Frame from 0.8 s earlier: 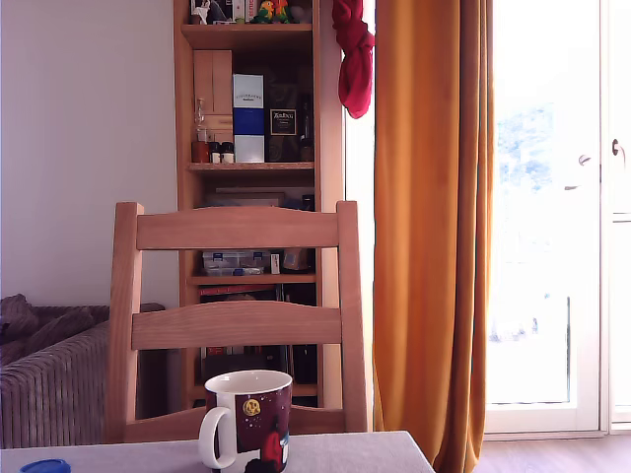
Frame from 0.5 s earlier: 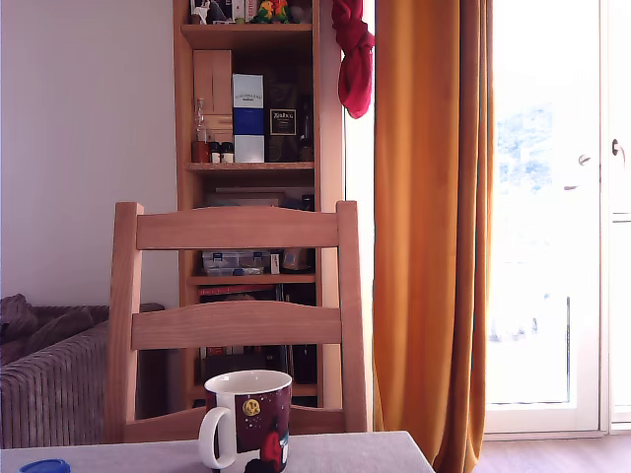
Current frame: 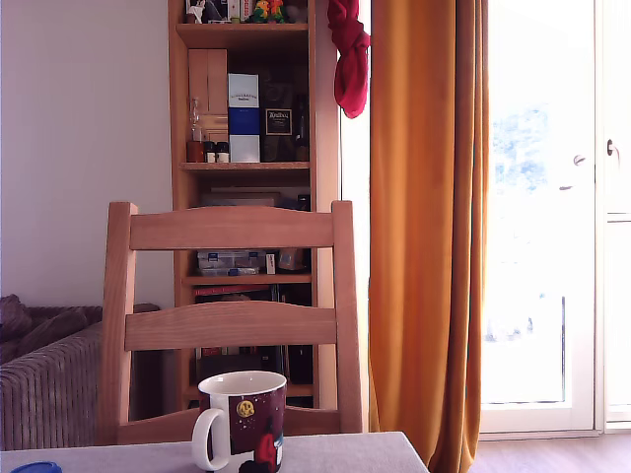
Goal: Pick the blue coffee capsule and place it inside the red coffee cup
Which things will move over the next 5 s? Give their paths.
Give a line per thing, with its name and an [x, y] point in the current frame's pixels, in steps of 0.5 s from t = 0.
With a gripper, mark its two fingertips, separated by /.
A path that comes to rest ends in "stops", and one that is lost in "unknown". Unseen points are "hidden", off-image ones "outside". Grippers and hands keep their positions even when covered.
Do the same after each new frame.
blue coffee capsule: [36, 471] [36, 471] [36, 471] [36, 471] [36, 471] [36, 471] [36, 471] [36, 471] [36, 471] [33, 471] [87, 431]
gripper: outside outside outside outside/[58, 384] outside/[58, 389] outside/[60, 393] outside/[73, 442] outside outside outside [78, 437]/[114, 426]

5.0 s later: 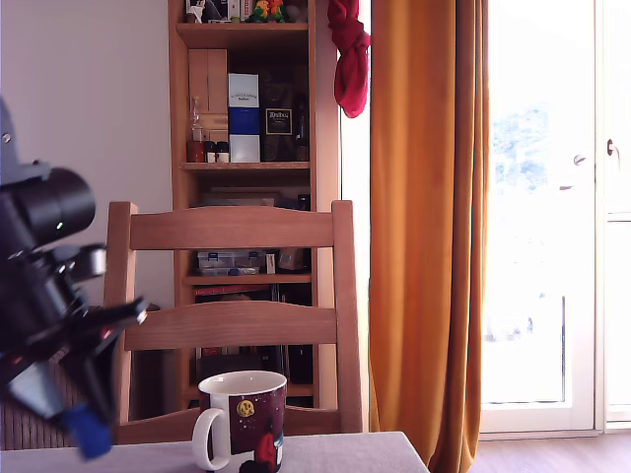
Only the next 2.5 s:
blue coffee capsule: [87, 431] [183, 363] [217, 352] hidden hidden hidden
gripper: [78, 437]/[114, 426] [187, 340]/[215, 327] [211, 346]/[240, 334] [197, 354]/[239, 339] [166, 358]/[175, 356] [98, 286]/[99, 286]

